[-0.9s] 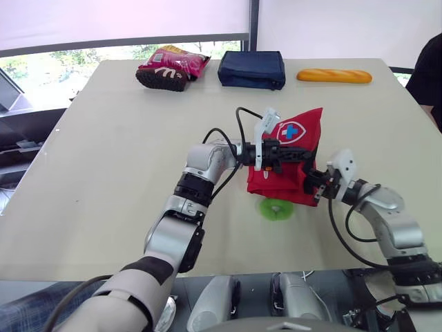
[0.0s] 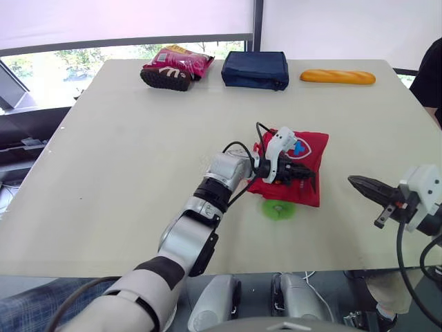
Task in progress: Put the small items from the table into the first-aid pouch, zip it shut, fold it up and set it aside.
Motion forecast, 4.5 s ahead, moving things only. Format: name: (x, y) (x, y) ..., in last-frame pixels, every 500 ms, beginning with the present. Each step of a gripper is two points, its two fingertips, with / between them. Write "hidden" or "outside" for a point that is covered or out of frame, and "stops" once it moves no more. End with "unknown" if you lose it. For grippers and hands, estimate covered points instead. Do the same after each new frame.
red first-aid pouch: (289, 167) (289, 163) (285, 163) (288, 162) (287, 163) (287, 163) (285, 163) (319, 129) (362, 120) (369, 120)
green ring zipper pull: (278, 208) (278, 205) (276, 205) (277, 205) (278, 205) (277, 205) (276, 205) (287, 157) (316, 128) (321, 124)
left gripper: (313, 172)/(314, 175) (311, 156)/(324, 170) (293, 154)/(298, 174) (252, 139)/(253, 170) (235, 129)/(240, 161) (234, 129)/(239, 163) (235, 128)/(240, 163) (235, 123)/(241, 158) (234, 114)/(243, 148) (214, 140)/(229, 166)
right gripper: (349, 177)/(348, 179) (332, 164)/(331, 166) (307, 170)/(307, 172) (309, 171)/(309, 174) (307, 138)/(307, 141) (324, 145)/(315, 151) (310, 163)/(305, 166) (336, 136)/(333, 138) (372, 129)/(369, 132) (385, 159)/(363, 171)

